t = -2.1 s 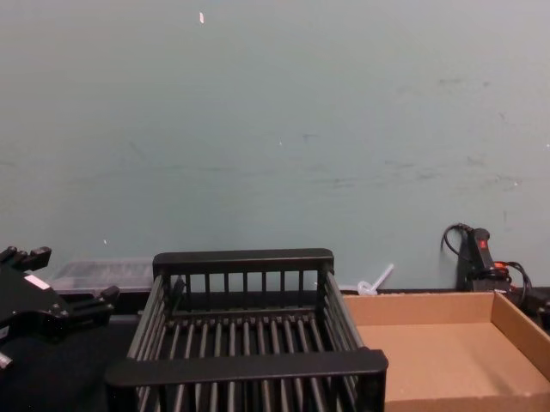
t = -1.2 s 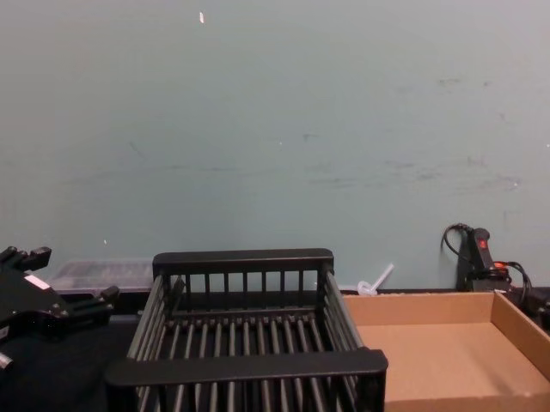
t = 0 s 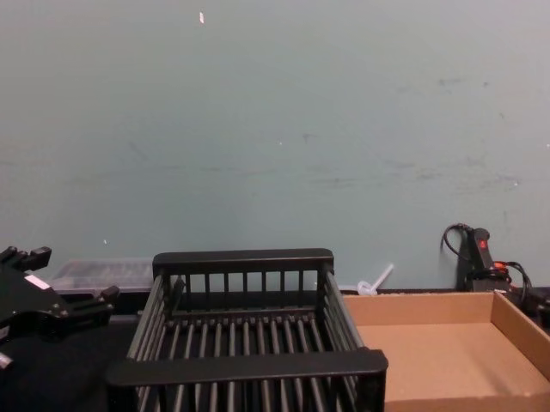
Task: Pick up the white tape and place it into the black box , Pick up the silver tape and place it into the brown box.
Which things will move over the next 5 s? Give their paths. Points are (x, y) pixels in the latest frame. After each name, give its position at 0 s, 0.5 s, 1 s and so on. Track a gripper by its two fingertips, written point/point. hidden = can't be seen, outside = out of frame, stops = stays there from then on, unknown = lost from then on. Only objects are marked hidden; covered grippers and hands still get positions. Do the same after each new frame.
robot's right gripper: (532, 285)/outside (523, 278)/outside (516, 299)/outside (518, 352)/outside (513, 410)/outside outside outside outside outside outside outside

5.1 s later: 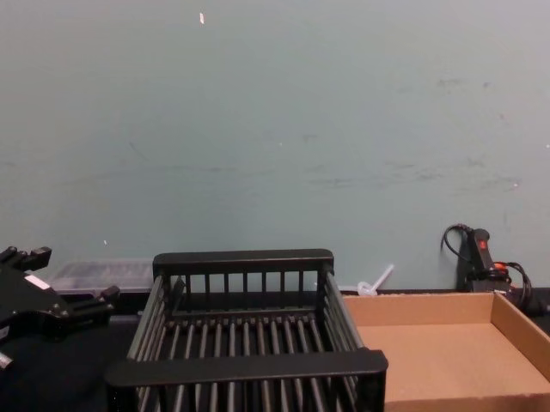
silver tape roll: hidden hidden hidden (503, 386) (493, 306) (476, 267) (458, 292) (455, 322) (459, 349) stops
robot's right gripper: outside outside outside (518, 348)/(528, 345) (513, 246)/(523, 243) (486, 234)/(495, 232) (468, 271)/(476, 270) (465, 282)/(474, 281) (453, 283)/(482, 279) (442, 284)/(494, 277) (440, 280)/(495, 272)

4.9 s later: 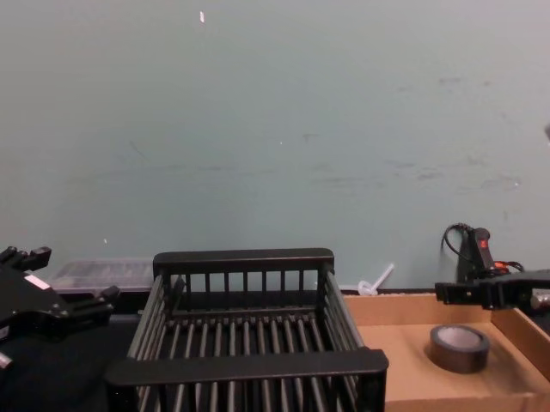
robot's right gripper: (441, 283)/(495, 275) (439, 272)/(492, 260) (411, 308)/(461, 282) (383, 396)/(433, 357) outside/(417, 410) outside outside outside outside outside outside

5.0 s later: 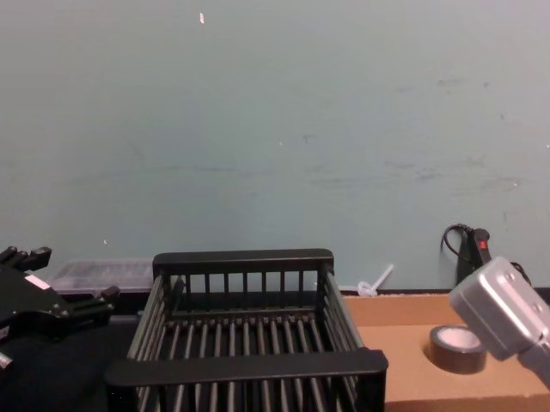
white tape roll: hidden hidden hidden hidden hidden hidden (315, 336) (304, 288) (293, 290) (282, 291) (284, 360)
robot's right gripper: outside outside outside outside outside (338, 387)/(344, 380) (336, 279)/(342, 275) (327, 237)/(333, 233) (314, 237)/(320, 235) (306, 260)/(312, 258) (301, 260)/(314, 255)

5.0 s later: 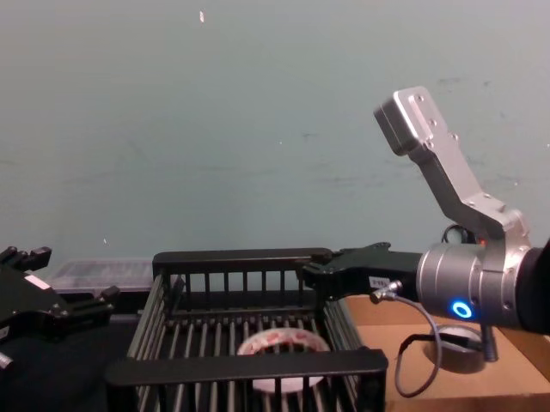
robot's right gripper: (301, 260)/(314, 255) (287, 265)/(324, 251) (280, 268)/(332, 248) (290, 258)/(343, 239) (359, 227)/(414, 211) (438, 238)/(498, 222) (463, 284)/(525, 263) (469, 304)/(530, 282) stops

